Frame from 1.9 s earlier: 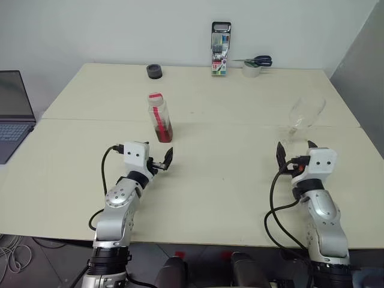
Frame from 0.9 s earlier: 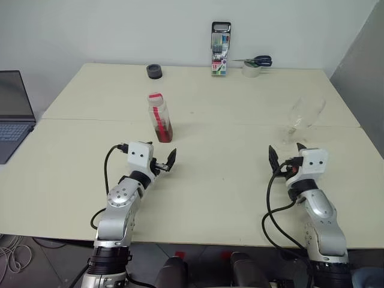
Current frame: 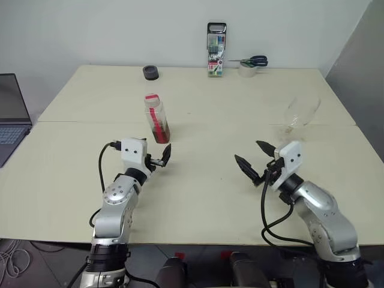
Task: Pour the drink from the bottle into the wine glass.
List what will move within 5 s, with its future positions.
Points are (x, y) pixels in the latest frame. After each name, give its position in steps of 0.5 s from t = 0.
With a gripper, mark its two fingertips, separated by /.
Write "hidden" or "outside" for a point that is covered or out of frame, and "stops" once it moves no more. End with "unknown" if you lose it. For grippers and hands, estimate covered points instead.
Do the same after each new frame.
clear bottle with red drink: (160, 119) (160, 119) (160, 119) (160, 119) (164, 121) (175, 124) (199, 134) (211, 140) (221, 146) (221, 151) (217, 149)
bottle cap with red stripe: (154, 98) (154, 98) (154, 98) (154, 98) (159, 100) (171, 103) (197, 113) (212, 120) (224, 126) (225, 133) (219, 128)
left gripper: (145, 138)/(170, 143) (143, 129)/(169, 134) (145, 121)/(170, 124) (147, 112)/(173, 114) (153, 108)/(177, 110) (166, 110)/(186, 113) (196, 119)/(211, 125) (212, 127)/(222, 138) (225, 134)/(232, 148) (228, 136)/(233, 152) (224, 132)/(230, 146)
right gripper: (235, 155)/(256, 141) (225, 157)/(242, 138) (220, 155)/(237, 134) (219, 151)/(236, 130) (220, 148)/(238, 127) (223, 147)/(241, 126) (224, 142)/(244, 119) (216, 134)/(237, 114) (211, 127)/(229, 113) (215, 141)/(220, 124) (229, 140)/(241, 112)

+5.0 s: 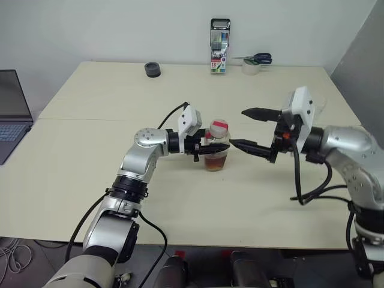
right gripper: (229, 140)/(241, 112) (210, 125)/(235, 109) (209, 129)/(230, 115) (208, 132)/(225, 118) (213, 139)/(219, 122) (213, 140)/(227, 118) (208, 129)/(231, 112) (207, 126)/(223, 115) (208, 135)/(217, 122) (210, 142)/(221, 120) (206, 130)/(228, 110)

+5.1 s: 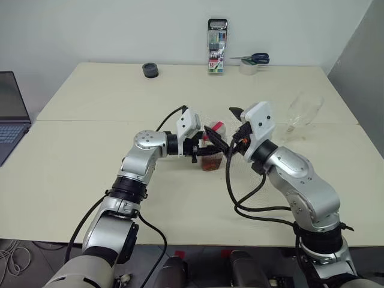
right gripper: (204, 126)/(229, 108) (205, 126)/(221, 116) (209, 136)/(215, 121) (204, 142)/(217, 115) (205, 135)/(221, 109) (207, 135)/(225, 109) (207, 139)/(224, 112) (200, 132)/(218, 106) (204, 133)/(222, 109) (207, 135)/(224, 110) (208, 135)/(226, 111)

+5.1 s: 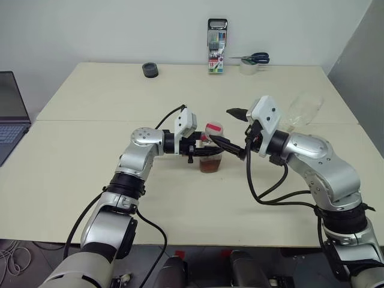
clear bottle with red drink: (211, 150) (211, 150) (211, 150) (211, 150) (211, 151) (212, 151) (212, 151) (213, 150) (210, 150) (201, 141) (164, 124)
bottle cap with red stripe: (214, 130) (214, 130) (214, 129) (214, 130) (214, 131) (214, 131) (215, 131) (227, 129) (266, 143) (277, 183) hidden
left gripper: (218, 135)/(224, 149) (218, 135)/(224, 149) (218, 135)/(224, 150) (218, 135)/(224, 150) (218, 136)/(224, 151) (219, 136)/(225, 151) (220, 137)/(226, 151) (221, 136)/(227, 150) (217, 136)/(223, 150) (206, 126)/(214, 138) (162, 109)/(175, 117)
right gripper: (209, 136)/(226, 111) (211, 137)/(228, 112) (212, 137)/(229, 113) (211, 139)/(227, 115) (208, 141)/(224, 117) (206, 138)/(220, 119) (206, 137)/(218, 122) (217, 135)/(230, 121) (256, 147)/(273, 138) (268, 184)/(289, 172) (249, 181)/(267, 161)

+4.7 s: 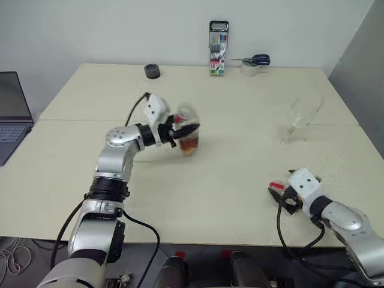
clear bottle with red drink: (188, 130) (148, 120) (138, 122) (131, 123) (130, 124) (130, 124) (130, 124) (128, 124) (125, 125) stops
clear wine glass: (300, 119) (300, 119) (300, 119) (300, 119) (300, 119) (300, 119) (300, 119) (300, 119) (298, 118) (262, 118) (205, 128)
left gripper: (188, 115)/(200, 125) (144, 105)/(159, 112) (132, 111)/(152, 116) (126, 118)/(150, 124) (123, 133)/(147, 139) (123, 148)/(146, 156) (157, 144)/(176, 160) (189, 137)/(201, 159) (192, 138)/(202, 162) (173, 144)/(185, 167) (148, 147)/(164, 169)
right gripper: (268, 188)/(289, 170) (236, 176)/(253, 154) (216, 165)/(230, 142) (204, 159)/(218, 135) (214, 166)/(229, 144) (228, 169)/(247, 152) (257, 155)/(282, 149) (276, 135)/(302, 134) (280, 127)/(298, 125) (247, 131)/(255, 128) (192, 142)/(197, 139)

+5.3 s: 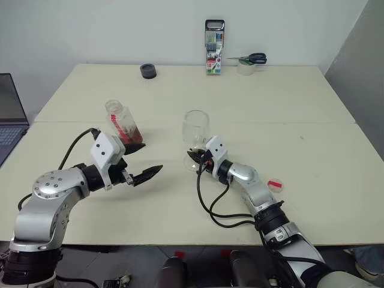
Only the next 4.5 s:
left gripper: (146, 145)/(163, 166) (152, 137)/(169, 158) (152, 135)/(170, 157) (154, 136)/(170, 158) (154, 142)/(170, 163) (123, 147)/(147, 158) (106, 139)/(132, 145) (110, 130)/(135, 137) (114, 122)/(138, 129) (115, 119)/(137, 127)
right gripper: (187, 151)/(192, 149) (186, 152)/(191, 150) (185, 154)/(191, 152) (179, 160)/(194, 140) (197, 165)/(212, 146) (211, 184)/(223, 159) (210, 190)/(220, 161) (210, 189)/(221, 160) stops

